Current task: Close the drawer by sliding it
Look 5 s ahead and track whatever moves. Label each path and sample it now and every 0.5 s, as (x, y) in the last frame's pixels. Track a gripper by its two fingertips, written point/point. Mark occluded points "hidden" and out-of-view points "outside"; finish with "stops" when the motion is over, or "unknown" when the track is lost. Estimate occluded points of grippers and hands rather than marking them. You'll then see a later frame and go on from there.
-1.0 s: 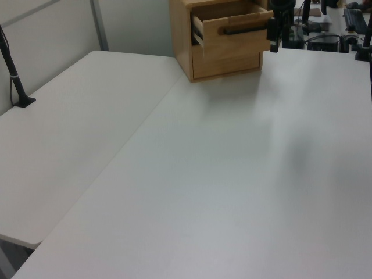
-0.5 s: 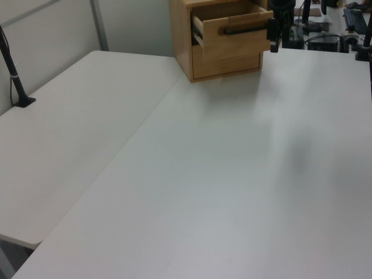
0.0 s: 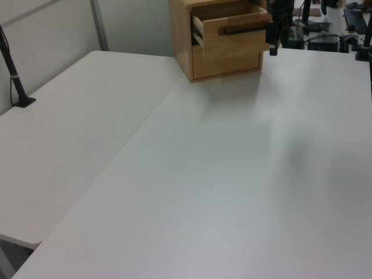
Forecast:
wooden drawer with black handle: (236, 29) (236, 29) (236, 29) (236, 29) (235, 28) (231, 25) (228, 22) (226, 20) stops
gripper: (284, 44)/(274, 55) (283, 50)/(274, 56) (271, 51)/(268, 52) (255, 45)/(254, 45) (248, 29)/(248, 29) (245, 21)/(245, 21) (243, 17)/(243, 17) (243, 14)/(243, 14) (242, 13)/(241, 13) (236, 33)/(227, 34) (255, 37)/(239, 47)

